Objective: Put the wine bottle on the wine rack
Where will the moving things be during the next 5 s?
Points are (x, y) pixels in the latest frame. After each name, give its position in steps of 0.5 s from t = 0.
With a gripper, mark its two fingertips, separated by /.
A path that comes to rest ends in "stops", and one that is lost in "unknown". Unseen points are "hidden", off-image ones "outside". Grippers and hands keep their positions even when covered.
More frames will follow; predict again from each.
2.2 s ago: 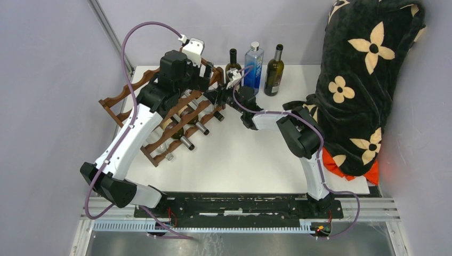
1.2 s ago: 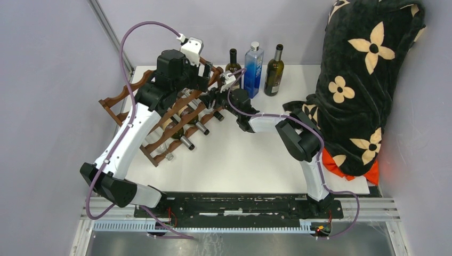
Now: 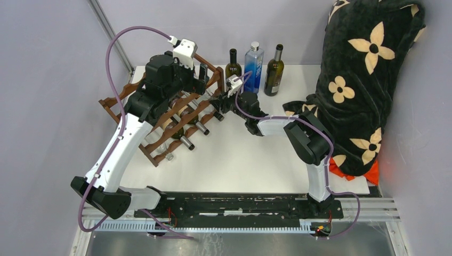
olive-green wine bottle with silver neck: (274, 73) (274, 73) (274, 73) (274, 73) (274, 73) (280, 75) (285, 78) (288, 83) (275, 102) (270, 128) (266, 127)
robot's left gripper: (187, 70)/(208, 78) (191, 67)/(212, 74) (201, 70)/(220, 73) (205, 68)/(223, 70) (204, 71)/(222, 73) (203, 72)/(221, 74) (202, 74)/(220, 76) (212, 80)/(227, 84) (244, 98)/(257, 113) (257, 109)/(267, 125) (269, 118)/(277, 132)
robot's right gripper: (210, 100)/(216, 97) (213, 104)/(223, 91) (252, 90)/(264, 71) (280, 59)/(298, 46) (275, 51)/(292, 40) (274, 50)/(290, 40) (278, 48)/(282, 45) (293, 59)/(299, 57) (291, 74)/(295, 73) (283, 89)/(286, 90) (280, 87)/(283, 88)

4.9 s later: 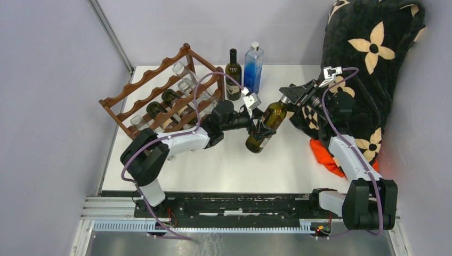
olive-green wine bottle with silver neck: (267, 127) (261, 127) (246, 134) (234, 139) (235, 139) (236, 140) (239, 142) (238, 138) (231, 126) (224, 125) (219, 124)
robot's left gripper: (268, 117)/(276, 132) (265, 121)/(272, 134) (244, 128)/(248, 144) (236, 133)/(237, 150) (236, 134)/(237, 150) (237, 136)/(238, 152) (237, 129)/(239, 150) (233, 108)/(240, 130) (225, 79)/(244, 94) (225, 75)/(245, 89) (214, 72)/(237, 85)
robot's right gripper: (281, 87)/(284, 88) (276, 94)/(282, 91) (280, 108)/(286, 86) (269, 141)/(264, 122) (262, 144)/(259, 131) (260, 141)/(259, 133) (263, 146)/(263, 139) (262, 146)/(262, 139) (253, 139)/(255, 133) (243, 140)/(245, 134) (238, 139)/(241, 135)

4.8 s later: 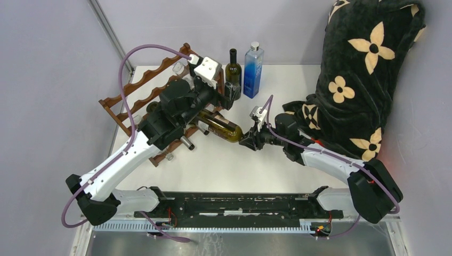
olive-green wine bottle with silver neck: (221, 126) (215, 121) (201, 112) (189, 102) (182, 96) (177, 93) stops
robot's left gripper: (217, 72)/(239, 86) (212, 73)/(235, 86) (208, 74)/(230, 86) (202, 75)/(225, 87) (198, 73)/(222, 84) (179, 63)/(204, 71) (178, 64)/(203, 71) (176, 62)/(201, 69) (177, 62)/(202, 69) (177, 66)/(202, 71) (184, 68)/(207, 73)
robot's right gripper: (239, 141)/(242, 137) (233, 136)/(236, 131) (219, 127)/(223, 123) (203, 114)/(207, 112) (198, 114)/(202, 112) (196, 111)/(200, 109) (193, 109)/(197, 107) (189, 109)/(194, 107) (185, 107)/(194, 104) (191, 110)/(199, 103) (223, 112)/(231, 93)

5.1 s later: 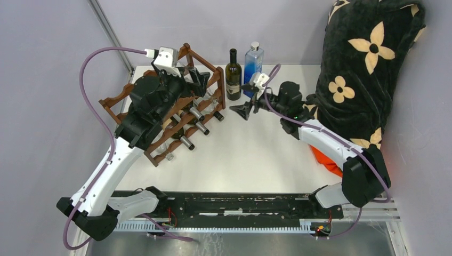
blue square glass bottle: (252, 71) (252, 71) (252, 71) (252, 71) (265, 84) (267, 96) (266, 107) (266, 119) (254, 131) (246, 145) (248, 144)
robot's left gripper: (186, 68)/(209, 72) (197, 71)/(218, 75) (198, 74)/(218, 77) (203, 76)/(222, 79) (213, 81)/(230, 86) (247, 106)/(261, 119) (253, 114)/(266, 127) (259, 123)/(267, 131) (247, 129)/(255, 140) (238, 144)/(242, 156) (241, 144)/(244, 156)
robot's right gripper: (230, 107)/(239, 88) (256, 73)/(270, 59) (252, 60)/(266, 48) (247, 64)/(257, 54) (260, 70)/(268, 63) (275, 93)/(282, 92) (275, 102)/(281, 104) (276, 100)/(281, 102) (278, 110)/(289, 106) (279, 129)/(282, 107) (271, 148)/(265, 127)

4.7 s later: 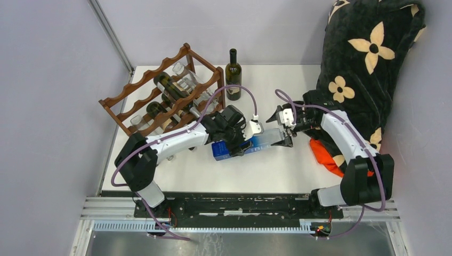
blue square glass bottle: (247, 144) (248, 145) (249, 146) (250, 146) (250, 147) (230, 158) (212, 148) (204, 142) (202, 142) (203, 138) (200, 130)
robot's left gripper: (239, 142)/(243, 155) (243, 143)/(246, 156) (243, 142)/(246, 155) (243, 134)/(248, 153) (235, 111)/(246, 132) (216, 78)/(237, 95) (202, 76)/(225, 91) (198, 78)/(221, 93) stops
robot's right gripper: (271, 144)/(266, 122) (269, 150)/(264, 129) (269, 150)/(265, 135) (271, 151)/(268, 136) (271, 153)/(271, 139) (249, 167)/(249, 152) (226, 160)/(231, 147) (218, 153)/(223, 141) (217, 153)/(223, 140) (215, 148)/(222, 135) (209, 140)/(217, 129)

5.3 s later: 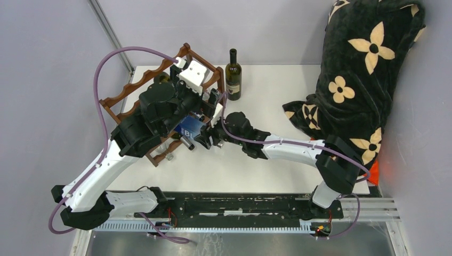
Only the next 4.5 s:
blue square glass bottle: (189, 127) (173, 117) (164, 111) (160, 109) stops
robot's left gripper: (197, 78)/(220, 93) (196, 77)/(220, 91) (192, 74)/(216, 89) (190, 73)/(214, 88) (190, 72)/(214, 87) (186, 70)/(212, 83) (188, 69)/(215, 80) (203, 73)/(227, 83) (208, 75)/(232, 85) (206, 75)/(230, 84)
robot's right gripper: (195, 137)/(203, 126) (179, 126)/(190, 117) (171, 123)/(182, 115) (166, 120)/(177, 112) (164, 120)/(178, 110) (175, 122)/(185, 107) (211, 117)/(218, 95) (235, 88)/(247, 69) (229, 72)/(242, 56) (225, 55)/(235, 45)

